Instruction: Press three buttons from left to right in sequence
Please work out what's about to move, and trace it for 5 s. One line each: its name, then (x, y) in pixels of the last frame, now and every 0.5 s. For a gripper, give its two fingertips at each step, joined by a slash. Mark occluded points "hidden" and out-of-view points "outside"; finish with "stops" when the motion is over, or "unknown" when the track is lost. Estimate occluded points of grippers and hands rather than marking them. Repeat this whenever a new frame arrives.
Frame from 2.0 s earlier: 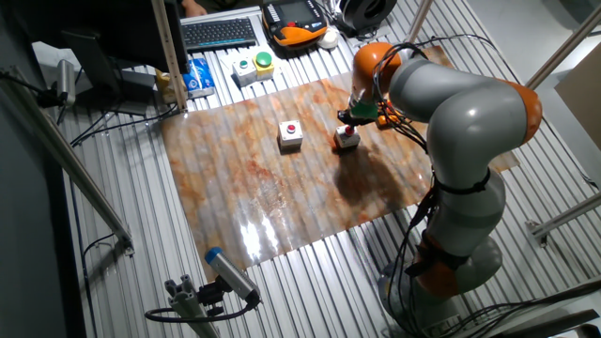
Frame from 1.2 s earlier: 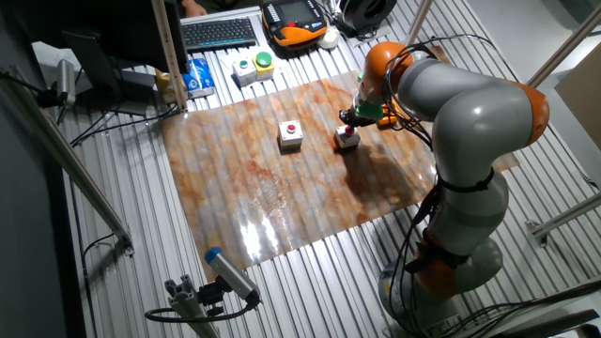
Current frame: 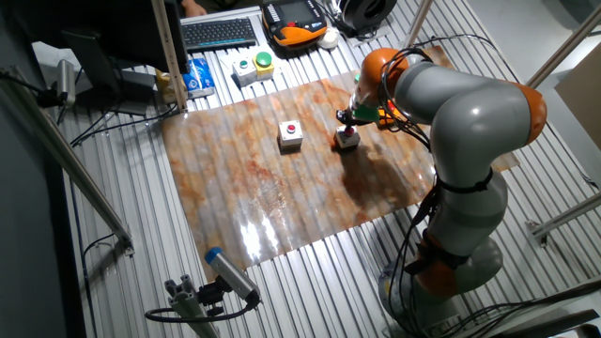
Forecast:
gripper: (346, 128)/(346, 128) (349, 132)/(349, 132) (350, 120)/(350, 120) (351, 115)/(351, 115) (349, 114)/(349, 114) (346, 113)/(346, 113) (345, 112)/(345, 112) (343, 114)/(343, 114) stops

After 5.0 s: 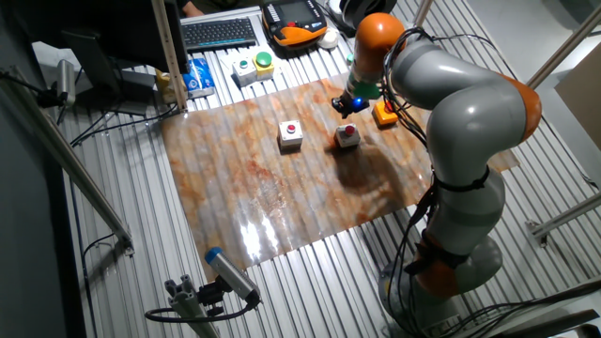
gripper: (342, 116)/(342, 116) (342, 116)/(342, 116) (342, 116)/(342, 116) (342, 116)/(342, 116) (343, 114)/(343, 114) (337, 111)/(337, 111) (325, 114)/(325, 114) (312, 113)/(312, 113) (303, 118)/(303, 118) (300, 123)/(300, 123) (297, 125)/(297, 125)

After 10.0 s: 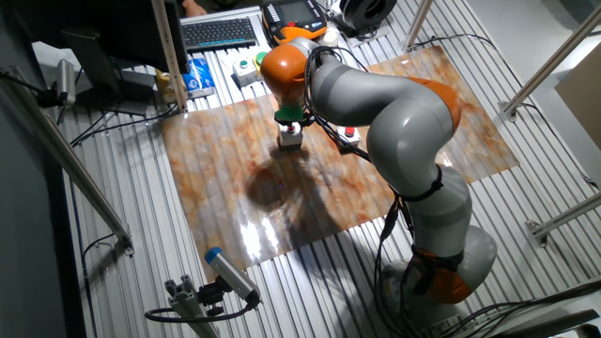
gripper: (292, 127)/(300, 127) (292, 127)/(300, 127) (292, 127)/(300, 128) (292, 128)/(300, 128) (291, 127)/(299, 128) (292, 128)/(300, 128) (293, 125)/(301, 125) (295, 120)/(303, 120) (298, 117)/(307, 117) (301, 114)/(309, 115) (309, 111)/(317, 112)

